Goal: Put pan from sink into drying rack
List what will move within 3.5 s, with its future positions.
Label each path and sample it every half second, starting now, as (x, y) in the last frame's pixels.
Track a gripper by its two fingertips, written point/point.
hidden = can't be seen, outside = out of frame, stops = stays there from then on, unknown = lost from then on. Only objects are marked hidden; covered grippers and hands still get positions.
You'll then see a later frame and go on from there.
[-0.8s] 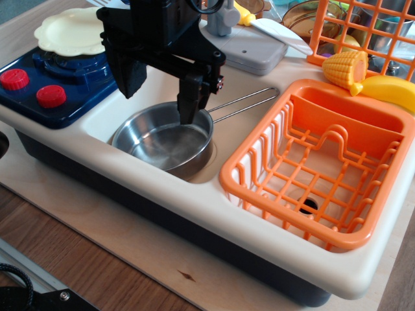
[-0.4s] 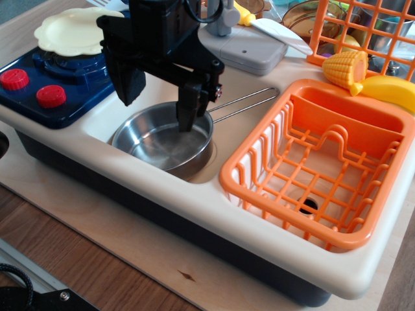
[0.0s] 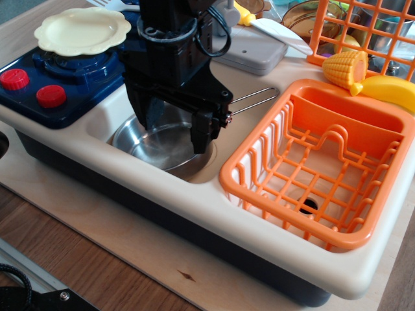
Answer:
small steel pan with wire handle: (167, 139) (167, 139) (166, 139) (163, 132) (185, 119) (215, 105) (264, 110) (329, 135)
black robot gripper: (148, 130)/(200, 154) (156, 148)/(204, 169) (171, 160)/(202, 175) (179, 147)/(195, 159) (211, 133)/(224, 143) (251, 124)/(264, 131) (306, 127)/(321, 134) (369, 146)/(388, 155)

